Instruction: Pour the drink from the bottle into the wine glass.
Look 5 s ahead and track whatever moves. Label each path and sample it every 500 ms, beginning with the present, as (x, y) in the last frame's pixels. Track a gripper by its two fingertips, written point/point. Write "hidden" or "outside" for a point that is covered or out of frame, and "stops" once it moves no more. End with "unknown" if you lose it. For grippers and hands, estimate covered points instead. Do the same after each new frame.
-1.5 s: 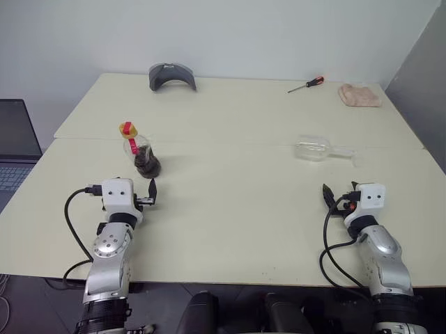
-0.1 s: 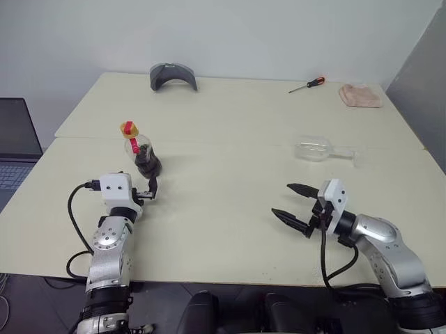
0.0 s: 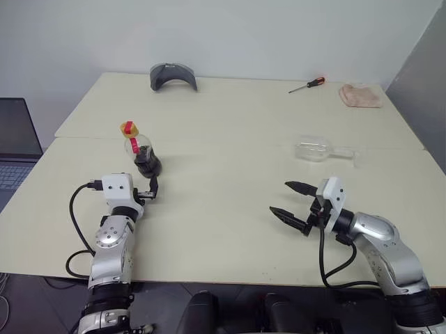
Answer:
plastic bottle of dark drink: (142, 154) (143, 154) (144, 154) (163, 160) (209, 175) (254, 190) (271, 197) (271, 198) stops
yellow bottle cap with red tape: (128, 129) (130, 128) (132, 127) (155, 133) (207, 148) (259, 163) (280, 171) (279, 174) (281, 173) (284, 175) (284, 178)
left gripper: (123, 172)/(155, 173) (127, 161)/(156, 162) (131, 150)/(156, 150) (156, 151)/(173, 154) (208, 166)/(218, 175) (259, 181)/(264, 196) (281, 186)/(284, 203) (281, 188)/(283, 205) (283, 188)/(285, 204) (284, 190)/(287, 206) (283, 191)/(286, 208)
right gripper: (269, 207)/(284, 183) (258, 198)/(272, 172) (246, 190)/(260, 160) (243, 186)/(258, 157) (250, 183)/(268, 155) (257, 181)/(277, 154) (266, 175)/(278, 160) (273, 172)/(278, 165) (277, 180)/(286, 159) (272, 182)/(281, 163) (274, 186)/(278, 169)

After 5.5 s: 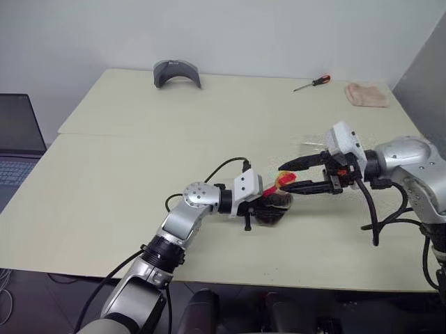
plastic bottle of dark drink: (275, 202) (281, 197) (286, 193) (285, 193) (286, 193) (288, 193) stops
yellow bottle cap with red tape: (286, 179) (293, 174) (298, 170) (296, 169) (298, 170) (300, 170) (303, 170) stops
left gripper: (284, 193)/(288, 210) (289, 188)/(293, 204) (293, 184)/(297, 200) (293, 183)/(298, 198) (294, 184)/(299, 199) (295, 184)/(300, 200) stops
right gripper: (279, 188)/(278, 168) (277, 177)/(294, 158) (277, 166)/(309, 149) (284, 169)/(296, 161) (284, 170)/(300, 154) (284, 172)/(304, 145) (284, 164)/(312, 142) (285, 166)/(314, 146) (282, 170)/(309, 148) (308, 191)/(334, 171) (296, 188)/(319, 166)

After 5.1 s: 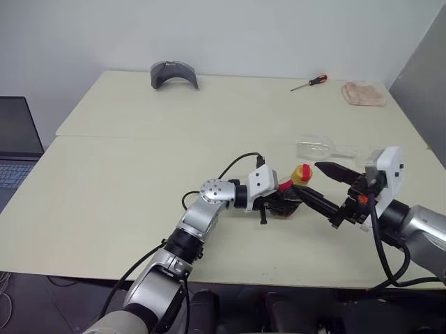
plastic bottle of dark drink: (290, 194) (290, 194) (290, 194) (289, 194) (289, 195) (290, 195) (290, 195) (290, 195) (290, 197) (292, 196) (278, 184)
yellow bottle cap with red tape: (303, 173) (304, 172) (303, 171) (302, 170) (303, 173) (304, 173) (305, 169) (320, 171) (343, 194) (346, 228) (346, 228)
left gripper: (298, 186)/(302, 202) (298, 186)/(302, 202) (297, 186)/(301, 202) (296, 185)/(300, 201) (297, 187)/(301, 203) (297, 187)/(302, 203) (297, 186)/(302, 202) (297, 186)/(301, 203) (297, 188)/(302, 205) (299, 188)/(303, 205) (281, 176)/(288, 190)
right gripper: (291, 186)/(314, 164) (291, 180)/(310, 165) (292, 177)/(306, 167) (288, 176)/(305, 166) (282, 180)/(305, 165) (284, 177)/(301, 163) (289, 170)/(300, 161) (306, 170)/(316, 165) (330, 192)/(342, 186) (333, 224)/(352, 218) (324, 224)/(349, 209)

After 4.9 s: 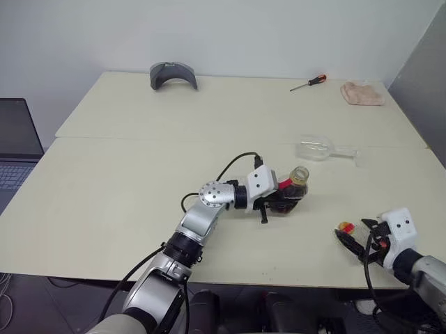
plastic bottle of dark drink: (289, 193) (234, 151) (178, 136) (170, 138) (166, 140) stops
clear wine glass: (326, 150) (326, 150) (326, 150) (326, 150) (326, 150) (326, 150) (326, 150) (325, 148) (321, 136) (317, 124) (284, 139)
left gripper: (295, 184)/(299, 200) (226, 141)/(245, 148) (168, 131)/(185, 133) (161, 135)/(188, 137) (156, 144)/(188, 148) (179, 160)/(206, 171) (245, 148)/(259, 173) (256, 148)/(267, 177) (243, 143)/(257, 170) (230, 139)/(247, 163) (218, 134)/(236, 156)
right gripper: (334, 230)/(361, 219) (284, 202)/(300, 170) (256, 200)/(268, 166) (256, 199)/(266, 165) (265, 199)/(277, 166) (301, 195)/(318, 166) (323, 180)/(337, 152) (326, 168)/(340, 140) (324, 153)/(333, 136) (321, 139)/(327, 132) (279, 151)/(289, 150)

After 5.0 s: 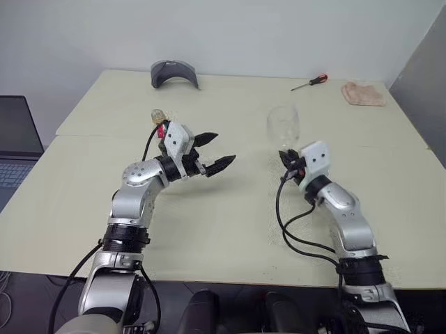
plastic bottle of dark drink: (166, 140) (166, 140) (166, 140) (166, 140) (166, 140) (166, 140) (166, 140) (166, 140) (166, 140) (174, 132) (209, 115)
clear wine glass: (284, 139) (274, 137) (280, 144) stops
left gripper: (218, 134)/(236, 156) (228, 145)/(240, 172) (226, 141)/(239, 168) (228, 138)/(241, 166) (216, 150)/(234, 175) (166, 159)/(195, 168) (147, 150)/(178, 151) (141, 143)/(173, 143) (158, 134)/(180, 136) (164, 129)/(181, 130) (202, 109)/(216, 116)
right gripper: (279, 151)/(289, 150) (268, 146)/(277, 146) (261, 150)/(289, 148) (261, 160)/(288, 150) (268, 186)/(287, 168) (267, 200)/(282, 177) (265, 204)/(280, 179) (261, 204)/(277, 178) (261, 202)/(276, 176) (261, 198)/(277, 170) (268, 174)/(291, 151)

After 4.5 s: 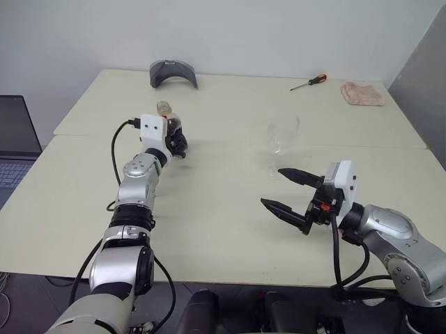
plastic bottle of dark drink: (174, 132) (209, 115) (244, 97) (250, 96) (257, 90) (257, 88) (256, 88) (255, 87) stops
left gripper: (164, 129)/(181, 130) (202, 109)/(216, 116) (240, 88)/(252, 102) (248, 87)/(253, 104) (256, 81)/(255, 99) (257, 79)/(253, 98) (256, 79)/(251, 97) (256, 78)/(250, 96) stops
right gripper: (261, 198)/(277, 170) (268, 174)/(291, 151) (276, 150)/(305, 131) (273, 147)/(303, 129) (272, 148)/(302, 131) (270, 150)/(300, 133) (269, 152)/(298, 134) (274, 149)/(304, 132) (278, 146)/(309, 129) (279, 151)/(310, 134) (277, 155)/(308, 138)

